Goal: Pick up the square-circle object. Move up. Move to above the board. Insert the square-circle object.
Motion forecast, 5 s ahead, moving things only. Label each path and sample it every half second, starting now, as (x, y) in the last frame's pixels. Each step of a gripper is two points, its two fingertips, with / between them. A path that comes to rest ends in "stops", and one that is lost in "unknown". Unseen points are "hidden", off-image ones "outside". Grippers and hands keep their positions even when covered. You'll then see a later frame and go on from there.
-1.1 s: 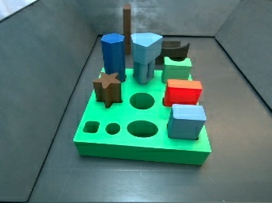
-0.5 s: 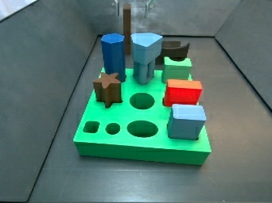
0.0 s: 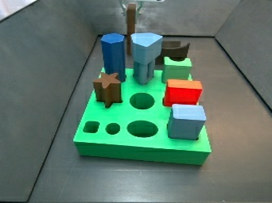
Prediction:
brown square-circle two-pronged object: (131, 29) (130, 29) (130, 22) (131, 11) (134, 2) (135, 0) hidden (125, 0) (126, 1) (126, 6) (120, 15)
gripper: (138, 23)/(127, 23) (138, 23)/(127, 22) (139, 21)/(128, 20) (139, 2)/(127, 2) outside outside outside outside outside outside outside

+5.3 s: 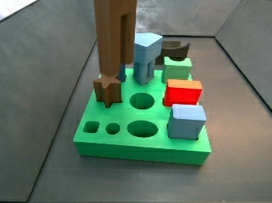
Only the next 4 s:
brown square-circle two-pronged object: (116, 20) (115, 36) (114, 52) (110, 68) (102, 75) (98, 86) (96, 91) (90, 97) (88, 110)
green shape board with pegs: (143, 113) (143, 113) (143, 113) (143, 113) (143, 113) (143, 113) (143, 113) (141, 116) (139, 118)
gripper: outside (127, 21)/(111, 14) (119, 44)/(114, 34) (109, 67)/(112, 54) (101, 75)/(105, 60) (96, 87)/(101, 73) (93, 90)/(98, 75) (88, 95)/(94, 80) (86, 111)/(91, 95)

